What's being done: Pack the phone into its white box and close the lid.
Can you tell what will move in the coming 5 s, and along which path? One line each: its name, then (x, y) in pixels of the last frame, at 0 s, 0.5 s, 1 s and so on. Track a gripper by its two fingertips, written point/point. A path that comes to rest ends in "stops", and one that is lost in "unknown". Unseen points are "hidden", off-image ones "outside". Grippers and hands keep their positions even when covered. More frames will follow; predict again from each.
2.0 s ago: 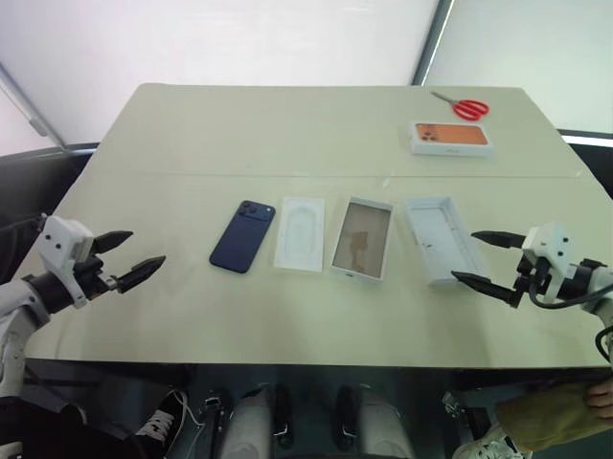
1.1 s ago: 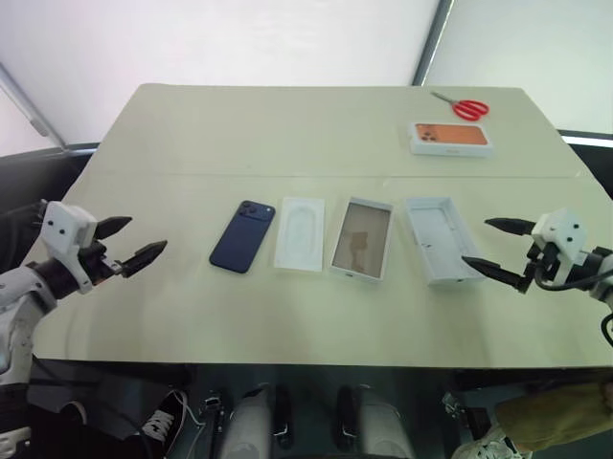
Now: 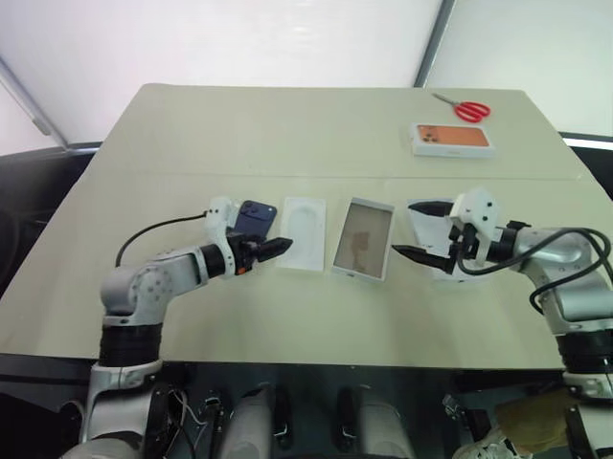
white insert tray: (300, 233) (300, 233) (312, 233) (305, 221) (299, 209) (301, 205) (309, 209) (323, 226) (325, 238) (325, 244) (319, 245)
white box base with brown interior: (362, 240) (362, 240) (371, 242) (373, 243) (369, 242) (347, 243) (324, 248) (325, 248) (325, 248) (325, 248) (319, 248)
left gripper: (293, 241)/(276, 243) (308, 234)/(290, 243) (302, 240)/(294, 242) (288, 228)/(285, 231) (282, 217)/(279, 220) (285, 214)/(282, 217) (293, 217)/(290, 220) (306, 233)/(301, 236) (309, 232)/(302, 237) (307, 204)/(299, 212) (261, 188)/(253, 198)
right gripper: (391, 246)/(407, 207) (387, 244)/(405, 205) (386, 244)/(404, 205) (371, 260)/(386, 224) (350, 280)/(357, 258) (332, 279)/(334, 272) (336, 279)/(339, 262) (375, 264)/(383, 237) (371, 255)/(380, 228) (362, 243)/(372, 217) (340, 234)/(346, 217)

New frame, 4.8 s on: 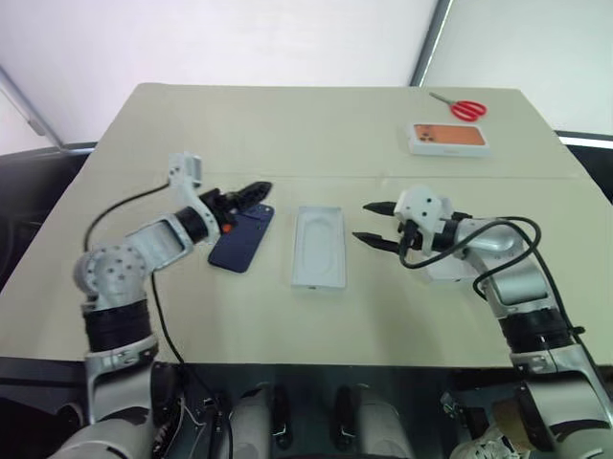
left gripper: (272, 185)/(264, 194) (244, 193)/(236, 203) (216, 213)/(211, 218) (231, 223)/(224, 228) (246, 232)/(237, 237) (254, 231)/(242, 237) (254, 233)/(243, 238) (248, 238)/(241, 242) (243, 235)/(238, 239) stops
right gripper: (351, 233)/(362, 207) (323, 236)/(323, 233) (292, 208)/(292, 205) (273, 223)/(273, 220) (255, 239)/(255, 235) (256, 239)/(256, 235) (256, 239)/(256, 235) (258, 232)/(259, 228) (272, 248)/(275, 232) (285, 261)/(291, 237) (294, 260)/(299, 236)

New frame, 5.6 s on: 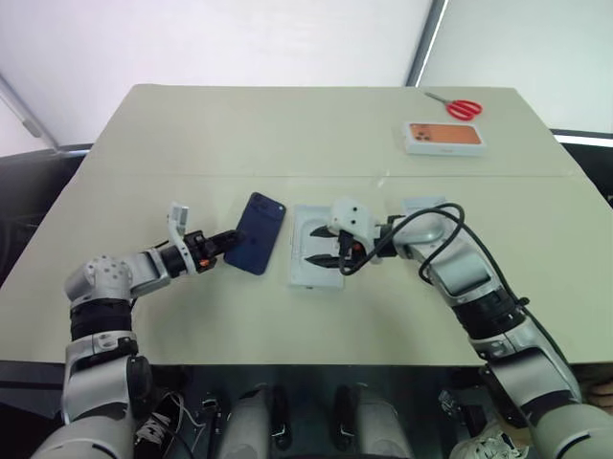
dark blue phone: (255, 233) (247, 217) (246, 213) (248, 213) (247, 212) (260, 216) (283, 226) (288, 232) (293, 237) (297, 242) (299, 242)
white insert tray: (319, 245) (319, 245) (316, 243) (307, 243) (297, 241) (295, 241) (295, 241) hidden hidden hidden hidden
white box base with brown interior: (319, 248) (319, 248) (316, 246) (307, 246) (298, 244) stops
left gripper: (243, 234)/(239, 239) (238, 219)/(234, 223) (237, 215)/(233, 219) (239, 216)/(235, 220) (238, 215)/(234, 218) (251, 220)/(247, 223) (274, 229)/(269, 234) (273, 230)/(268, 235) (267, 228)/(262, 233) (262, 226)/(256, 230) (273, 243)/(270, 247)
right gripper: (305, 259)/(309, 234) (313, 291)/(314, 265) (315, 286)/(315, 274) (306, 284)/(307, 276) (290, 288)/(294, 269) (290, 276)/(295, 253) (332, 251)/(340, 230) (341, 243)/(348, 226) (339, 241)/(343, 231) (337, 238)/(339, 235) (331, 242)/(333, 239)

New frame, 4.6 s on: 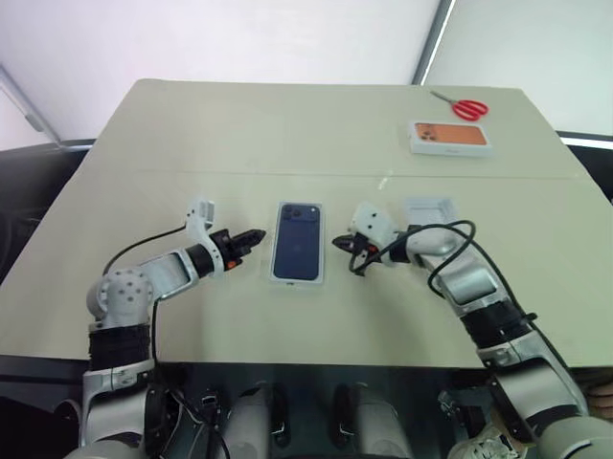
dark blue phone: (297, 242) (300, 242) (350, 235) (378, 233) (391, 234) (385, 233) stops
white box base with brown interior: (296, 244) (300, 245) (351, 237) (378, 236) (392, 236) (386, 236) stops
white box lid with blue phone picture: (443, 240) (443, 240) (453, 242) (459, 244) (466, 244) (463, 241) (464, 239) (473, 239) (476, 238) (480, 238) (474, 236)
left gripper: (266, 232)/(262, 236) (275, 246)/(272, 250) (325, 237)/(321, 240) (352, 232)/(350, 235) (366, 233)/(363, 236) (334, 217)/(330, 219) (297, 204)/(293, 206) (278, 205)/(274, 206) (277, 222)/(260, 206) (281, 239)/(264, 206) (286, 238)/(269, 202)
right gripper: (331, 242)/(333, 240) (331, 242)/(333, 239) (373, 232)/(374, 229) (401, 234)/(402, 231) (415, 234)/(416, 231) (415, 224)/(416, 221) (412, 220)/(414, 217) (424, 241)/(426, 237) (414, 229)/(434, 208) (428, 251)/(457, 210) (437, 250)/(455, 231)

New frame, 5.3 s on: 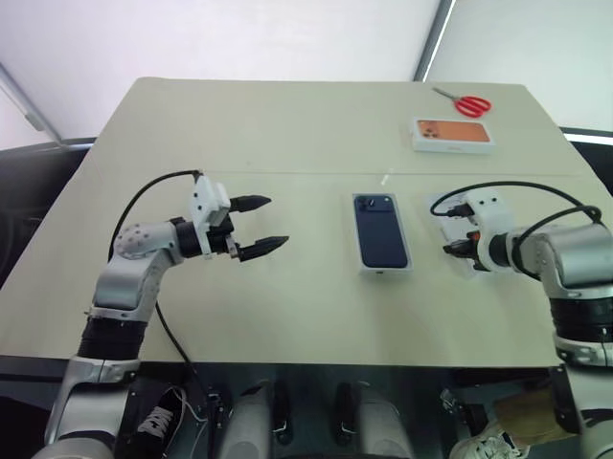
white box lid with blue phone picture: (470, 234) (405, 178) (351, 180) (335, 211) (352, 216) (370, 223) (380, 229) (385, 230) (389, 230) (391, 230) (394, 232)
left gripper: (289, 237)/(272, 200) (288, 227)/(268, 198) (289, 219)/(273, 201) (307, 216)/(300, 209) (342, 218)/(340, 215) (363, 221)/(360, 220) (350, 224)/(347, 222) (356, 234)/(353, 232) (360, 239)/(357, 237) (361, 235)/(358, 233) (364, 233)/(361, 231)
right gripper: (443, 249)/(454, 243) (386, 187)/(396, 186) (340, 184)/(350, 186) (327, 213)/(336, 214) (349, 209)/(357, 210) (395, 197)/(401, 200) (437, 205)/(443, 210) (422, 214)/(425, 214) (414, 221)/(416, 217) (415, 222)/(417, 219) (415, 227)/(417, 224)

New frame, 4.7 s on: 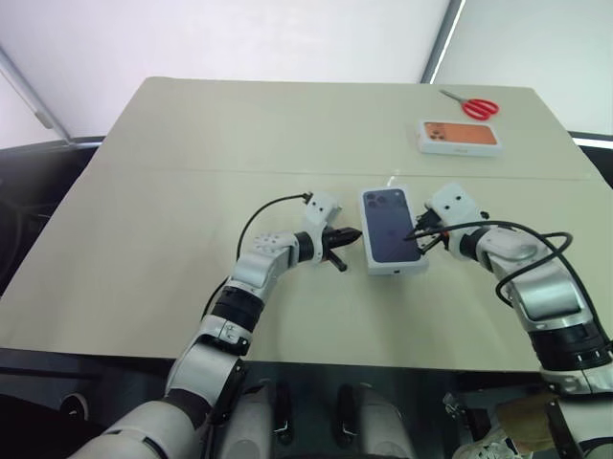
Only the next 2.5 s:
white box lid with blue phone picture: (393, 230) (395, 232) (395, 232) (388, 235) (384, 236) (380, 225)
left gripper: (362, 233)/(359, 231) (365, 233)/(362, 231) (367, 187)/(364, 186) (383, 226)/(380, 224) (374, 278)/(370, 276) (316, 223)/(295, 191)
right gripper: (416, 223)/(418, 219) (415, 230)/(417, 227) (421, 191)/(423, 187) (392, 222)/(394, 218) (391, 262)/(393, 258) (382, 239)/(408, 205)

